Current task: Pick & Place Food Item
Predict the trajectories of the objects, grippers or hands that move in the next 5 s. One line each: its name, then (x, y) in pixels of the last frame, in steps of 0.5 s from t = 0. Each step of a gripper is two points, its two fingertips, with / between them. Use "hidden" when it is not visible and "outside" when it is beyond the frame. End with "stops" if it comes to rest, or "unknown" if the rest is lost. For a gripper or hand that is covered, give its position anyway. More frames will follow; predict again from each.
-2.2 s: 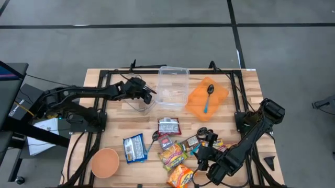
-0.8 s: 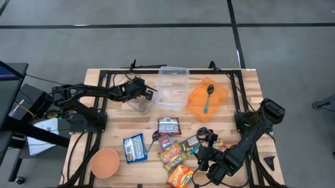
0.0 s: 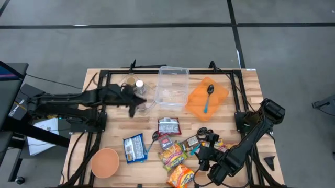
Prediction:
spoon with blue handle: (150, 146) (150, 146) (150, 146) (150, 146) (150, 146) (150, 146) (150, 146) (151, 145) (152, 142) (154, 139) (168, 131)
robot's left gripper: (146, 101)/(147, 101) (142, 120)/(142, 121) (142, 143)/(141, 148) (143, 156)/(142, 161) (155, 157)/(155, 163) (152, 140)/(154, 145) (151, 142)/(153, 145) (151, 143)/(152, 146) (151, 142)/(151, 142) (158, 137)/(158, 137) (175, 127)/(175, 127)
robot's right gripper: (194, 152)/(199, 138) (195, 151)/(200, 138) (195, 151)/(200, 138) (195, 151)/(200, 138) (195, 151)/(200, 138) (196, 152)/(200, 139) (196, 152)/(200, 139) (196, 152)/(200, 139) (196, 152)/(200, 139) (194, 151)/(199, 138) (188, 147)/(195, 134)

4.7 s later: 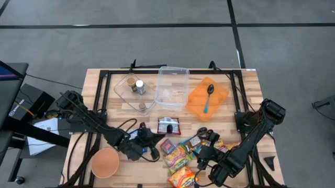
spoon with blue handle: (159, 137) (174, 127) (183, 131) (183, 135) (184, 140) (191, 143) (199, 145) (203, 141) (206, 121) (208, 102) (209, 97)
robot's left gripper: (165, 134)/(165, 134) (181, 125)/(181, 125) (187, 127)/(187, 127) (187, 129)/(187, 129) (187, 132)/(187, 133) (188, 135)/(189, 140) (183, 148)/(183, 154) (165, 145)/(164, 152) (158, 140)/(157, 146) stops
robot's right gripper: (192, 149)/(197, 136) (186, 148)/(194, 135) (179, 137)/(188, 126) (180, 134)/(184, 128) (182, 133)/(183, 133) (187, 136)/(187, 136) (196, 138)/(196, 138) (203, 133)/(204, 133) (203, 125)/(203, 124) (208, 100)/(208, 100) (210, 93)/(210, 93)

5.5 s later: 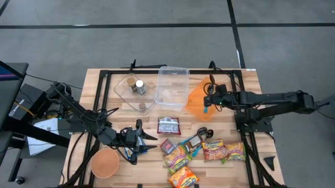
spoon with blue handle: (209, 92) (208, 93) (208, 96) (207, 97) (203, 100) stops
robot's right gripper: (209, 95)/(209, 95) (207, 98)/(207, 98) (206, 102)/(207, 102) (205, 101)/(206, 101) (203, 100)/(206, 99) (198, 96)/(201, 95) (198, 103)/(200, 101) (200, 114)/(200, 112) (202, 137)/(201, 133) (202, 144)/(201, 140) (201, 136)/(202, 134)

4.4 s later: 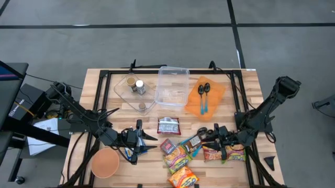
spoon with blue handle: (192, 136) (192, 136) (192, 136) (192, 136) (192, 136) (191, 136) (191, 137) (189, 141) (186, 143) (178, 145) (171, 145)
robot's left gripper: (158, 140)/(157, 146) (158, 140)/(157, 146) (158, 140)/(157, 146) (158, 140)/(157, 146) (158, 140)/(157, 146) (158, 140)/(157, 146) (158, 141)/(157, 146) (158, 141)/(157, 147) (169, 138)/(169, 143) (175, 138)/(175, 143) (175, 141)/(174, 146)
robot's right gripper: (202, 145)/(202, 141) (200, 138)/(201, 136) (205, 133)/(206, 132) (207, 131)/(209, 130) (203, 131)/(205, 129) (202, 129)/(205, 127) (201, 129)/(202, 128) (201, 131)/(201, 131) (200, 133)/(200, 133) (191, 137)/(191, 137) (182, 138)/(182, 138)

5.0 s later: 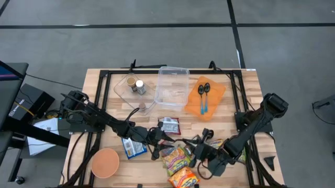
spoon with blue handle: (171, 145) (171, 145) (166, 146) (158, 149) (159, 149) (169, 150) (169, 151) (170, 152) (171, 153) (172, 156) (176, 156)
robot's left gripper: (175, 141)/(174, 146) (175, 140)/(175, 143) (175, 144)/(175, 144) (168, 159)/(168, 159) (170, 157)/(170, 157) (178, 156)/(178, 156) (178, 157)/(178, 157) (178, 160)/(178, 160) (177, 163)/(177, 163) (178, 163)/(178, 163) (181, 162)/(181, 162)
robot's right gripper: (182, 138)/(182, 138) (183, 140)/(183, 140) (184, 142)/(184, 141) (185, 152)/(188, 144) (173, 157)/(174, 149) (171, 158)/(172, 152) (171, 155)/(171, 149) (171, 151)/(171, 151) (170, 153)/(171, 151) (178, 158)/(178, 154) (176, 156)/(178, 148)

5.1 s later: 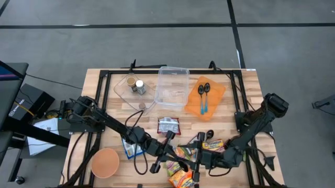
spoon with blue handle: (177, 157) (174, 156) (176, 155) (178, 155) (192, 151) (201, 142) (193, 135) (202, 118) (211, 98) (209, 90) (206, 92)
robot's left gripper: (181, 161)/(181, 161) (180, 161)/(180, 161) (181, 161)/(181, 161) (182, 160)/(181, 160) (187, 150)/(186, 154) (179, 162)/(177, 166) (155, 161)/(153, 165) (150, 134)/(149, 138) (144, 125)/(144, 130) stops
robot's right gripper: (176, 157)/(178, 147) (184, 167)/(185, 155) (175, 159)/(175, 148) (177, 156)/(177, 156) (189, 154)/(189, 154) (201, 140)/(201, 140) (192, 132)/(192, 132) (189, 117)/(189, 117) (211, 85)/(211, 85) (207, 82)/(207, 82) (203, 84)/(203, 84)

